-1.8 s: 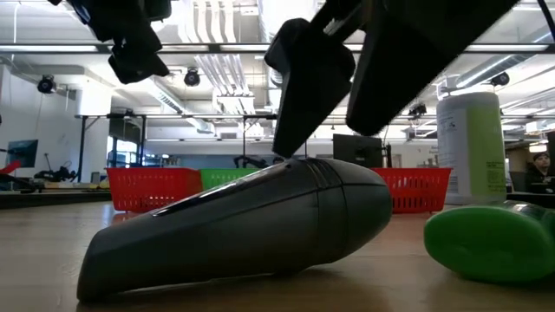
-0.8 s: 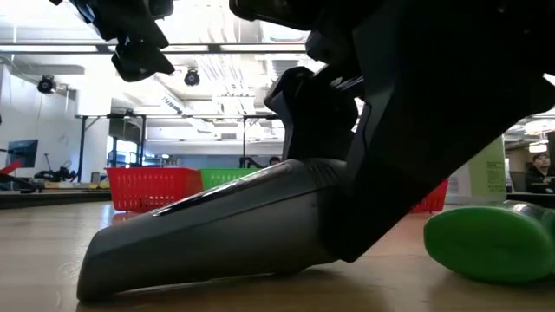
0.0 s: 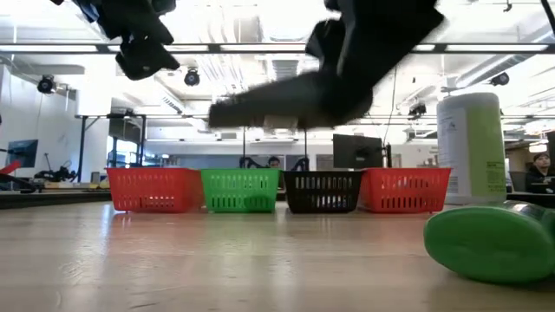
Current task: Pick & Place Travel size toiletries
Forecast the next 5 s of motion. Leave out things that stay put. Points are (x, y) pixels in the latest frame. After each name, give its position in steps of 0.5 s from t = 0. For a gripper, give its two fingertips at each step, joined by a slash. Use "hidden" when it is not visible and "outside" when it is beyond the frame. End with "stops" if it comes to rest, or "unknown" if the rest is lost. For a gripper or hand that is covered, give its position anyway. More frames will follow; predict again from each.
dark gray tapered bottle: (290, 101) (336, 95) (382, 88) (403, 137) (395, 165) (388, 180) stops
robot's left gripper: (176, 64)/(170, 41) (208, 22)/(191, 24) (248, 14)/(241, 15) (247, 17)/(244, 17) (247, 17)/(244, 17) (238, 21)/(233, 19) (236, 23)/(232, 20) (235, 27)/(231, 22) stops
robot's right gripper: (336, 117)/(321, 123) (341, 44)/(347, 65) (393, 88)/(403, 98) (395, 145)/(419, 153) (385, 142)/(420, 153) (430, 59)/(419, 94) outside/(527, 112) outside outside outside outside

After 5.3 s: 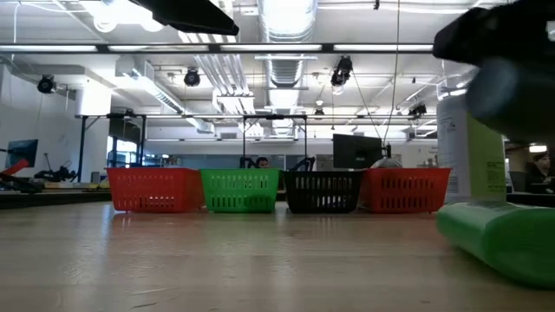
dark gray toiletry bottle: (527, 102) (439, 91) (410, 132) (407, 150) (409, 152) (411, 154) (412, 156) (412, 158) (413, 161) (413, 163) (413, 166)
robot's right gripper: outside/(531, 145) (417, 101)/(439, 109) (390, 139)/(414, 146) (380, 156)/(408, 163) (375, 153)/(408, 161) (369, 146)/(406, 155) (376, 161)/(404, 166) (368, 153)/(397, 158) (366, 165)/(399, 168) (354, 155)/(387, 158) (362, 143)/(394, 144)

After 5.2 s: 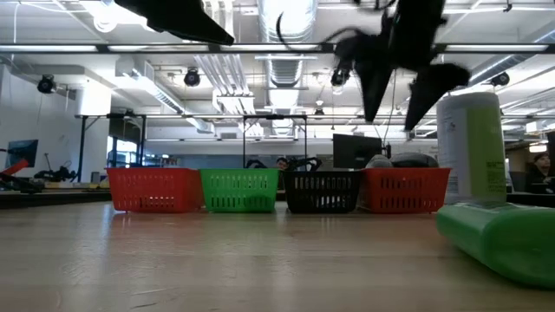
green toiletry bottle: (508, 242) (508, 242) (508, 242) (508, 242) (508, 242) (508, 242) (509, 241) (513, 239) (467, 191) (347, 76) (311, 47)
robot's left gripper: (229, 40)/(224, 35) (229, 40)/(224, 35) (229, 40)/(224, 35) (229, 39)/(223, 35) (229, 39)/(223, 34) (229, 39)/(223, 34) (229, 39)/(223, 34) (229, 39)/(223, 34) (222, 20)/(217, 10) (229, 11)/outside (239, 5)/outside
robot's right gripper: (370, 125)/(406, 132) (388, 98)/(486, 135) (395, 163)/(522, 186) (394, 167)/(553, 196) (420, 219)/outside (416, 212)/(519, 227) (412, 227)/(536, 244) (432, 242)/(510, 252) (390, 156)/(429, 167) (336, 54)/(351, 67) (298, 34)/(309, 47)

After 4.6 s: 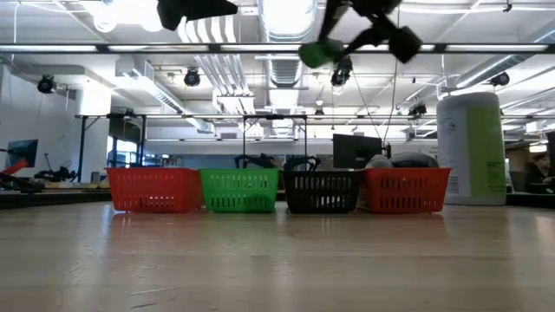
green toiletry bottle: (323, 53) (309, 45) (294, 38) (288, 34) (287, 33) (287, 37) (288, 45) (285, 57) (264, 80) (239, 120) (229, 154)
robot's left gripper: (232, 8)/outside (240, 12)/outside (254, 36)/(267, 24) (267, 40)/(281, 28) (274, 36)/(284, 28) (280, 54)/(291, 40) (283, 53)/(293, 40) (285, 53)/(292, 43) (264, 85)/(271, 78) (237, 127)/(246, 116) (228, 157)/(239, 148)
robot's right gripper: (322, 47)/(335, 60) (296, 33)/(307, 45) (290, 29)/(300, 41) (288, 27)/(297, 40) (286, 27)/(296, 40) (287, 30)/(297, 42) (288, 38)/(299, 50) (286, 38)/(299, 51) (288, 23)/(313, 46) (304, 23)/(336, 47) (306, 24)/(334, 46)

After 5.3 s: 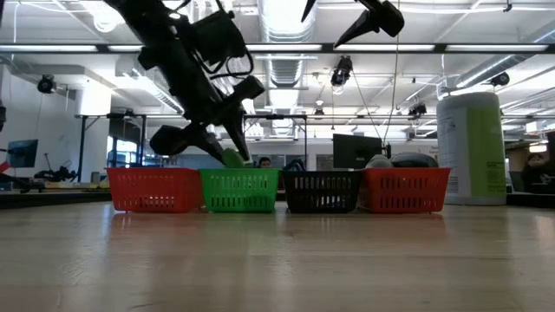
green toiletry bottle: (232, 162) (236, 179) (237, 188) (238, 197) stops
robot's left gripper: (232, 165)/(244, 157) (236, 180)/(249, 173) (222, 169)/(247, 156) (219, 25)/outside outside outside (120, 9)/outside (139, 43)/(123, 17) (141, 72)/(126, 48) (139, 89)/(126, 68) (139, 90)/(126, 68)
robot's right gripper: (304, 22)/(334, 46) (304, 22)/(335, 46) (305, 23)/(334, 45) (300, 1)/(317, 34) (341, 4)/(350, 35) outside/(367, 28) (418, 43)/(409, 74) (422, 49)/(414, 84) (425, 49)/(416, 90) (436, 29)/(424, 72) (433, 35)/(424, 71)

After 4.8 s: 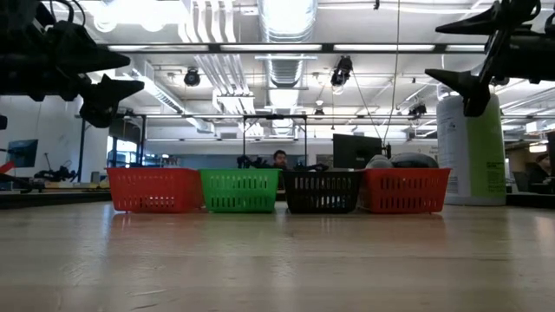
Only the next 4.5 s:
robot's right gripper: (433, 33)/(424, 72) (432, 37)/(424, 70) (435, 32)/(428, 51) (485, 27)/(451, 41) (484, 34)/(445, 57) (488, 30)/(442, 61) (490, 29)/(441, 62) (486, 31)/(443, 60) (483, 34)/(445, 58) (480, 36)/(448, 57)

